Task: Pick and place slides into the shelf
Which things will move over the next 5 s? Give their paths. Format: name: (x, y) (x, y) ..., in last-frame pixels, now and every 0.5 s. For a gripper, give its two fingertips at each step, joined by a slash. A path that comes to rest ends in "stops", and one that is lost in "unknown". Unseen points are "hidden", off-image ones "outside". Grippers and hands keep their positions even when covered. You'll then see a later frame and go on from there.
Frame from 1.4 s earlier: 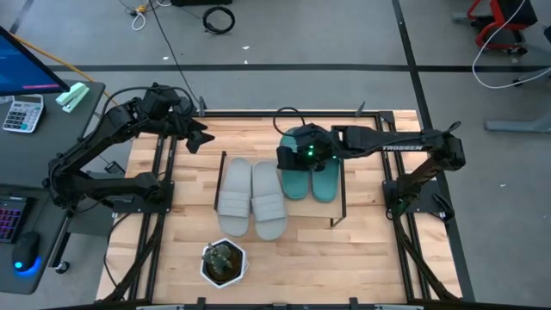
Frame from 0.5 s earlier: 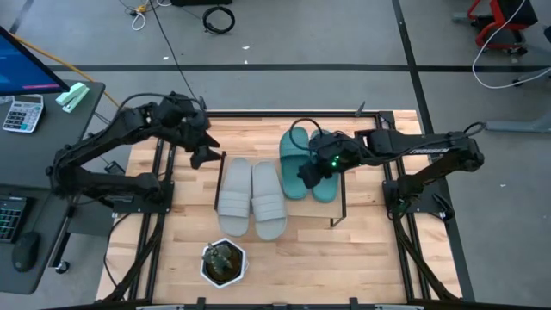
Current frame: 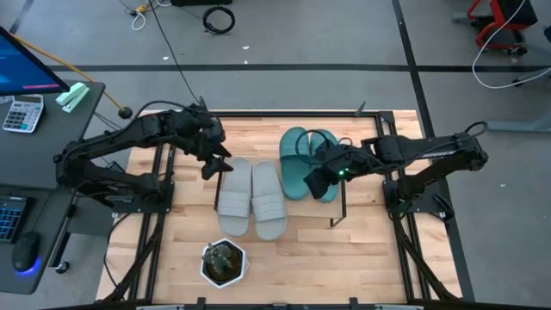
robot's left gripper: (230, 157)/(232, 170) (241, 150)/(246, 162) (243, 137)/(251, 148) (251, 126)/(261, 132) (245, 126)/(255, 133) (239, 138)/(248, 146) (232, 142)/(239, 152) stops
robot's right gripper: (303, 180)/(308, 176) (334, 161)/(336, 160) (336, 145)/(337, 145) (329, 130)/(329, 130) (331, 118)/(331, 118) (318, 122)/(318, 122) (319, 130)/(319, 130) (321, 126)/(321, 126) (320, 134)/(320, 134) (314, 120)/(314, 120) (302, 124)/(302, 124)

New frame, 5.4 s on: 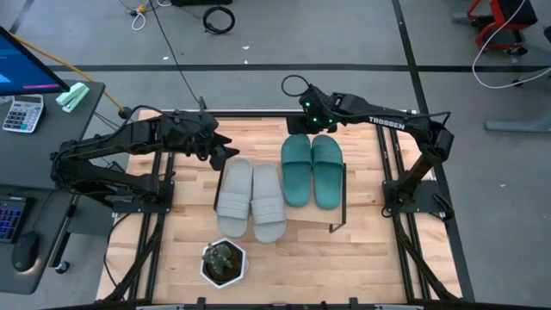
robot's left gripper: (231, 141)/(239, 151) (231, 141)/(239, 151) (231, 140)/(239, 150) (231, 139)/(239, 149) (230, 139)/(238, 149) (231, 175)/(232, 187) (221, 192)/(221, 200) (225, 190)/(225, 194) stops
robot's right gripper: (298, 132)/(298, 132) (300, 131)/(300, 131) (318, 130)/(318, 130) (318, 137)/(318, 137) (317, 123)/(318, 123) (324, 112)/(324, 112) (329, 122)/(329, 122) (322, 189)/(322, 189) (303, 241)/(303, 241) (284, 253)/(284, 253) (265, 255)/(265, 255)

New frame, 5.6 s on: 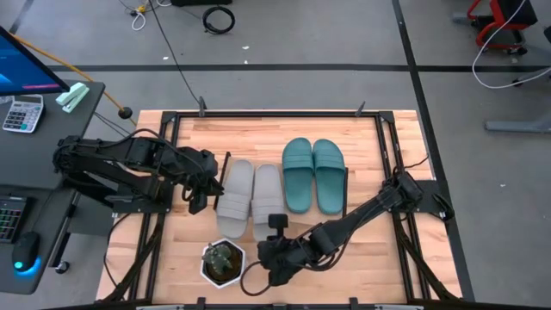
robot's left gripper: (223, 190)/(223, 193) (223, 190)/(223, 194) (216, 197)/(215, 202) (218, 185)/(217, 188) (215, 181)/(215, 181) (186, 159)/(186, 160) (192, 171)/(192, 172) (199, 176)/(199, 177) (207, 182)/(207, 182) (208, 186)/(208, 186) (212, 178)/(212, 178)
robot's right gripper: (258, 244)/(258, 244) (255, 246)/(255, 246) (266, 238)/(266, 238) (315, 203)/(315, 203) (339, 191)/(340, 191) (347, 177)/(347, 177) (338, 160)/(338, 160) (337, 147)/(337, 147) stops

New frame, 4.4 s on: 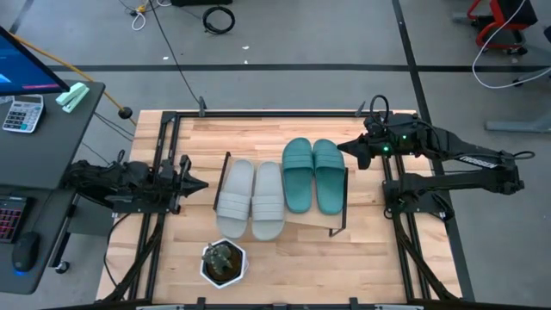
robot's left gripper: (208, 185)/(208, 185) (211, 180)/(211, 180) (214, 176)/(214, 176) (215, 177)/(215, 179) (214, 182)/(214, 183) (214, 177)/(214, 178) stops
robot's right gripper: (337, 147)/(337, 147) (337, 145)/(337, 145) (343, 145)/(343, 145) (359, 143)/(359, 143) (351, 151)/(351, 151) (350, 154)/(350, 154) (349, 153)/(349, 153) (347, 155)/(347, 155) (356, 155)/(356, 155) (350, 167)/(350, 167) (349, 175)/(349, 175)

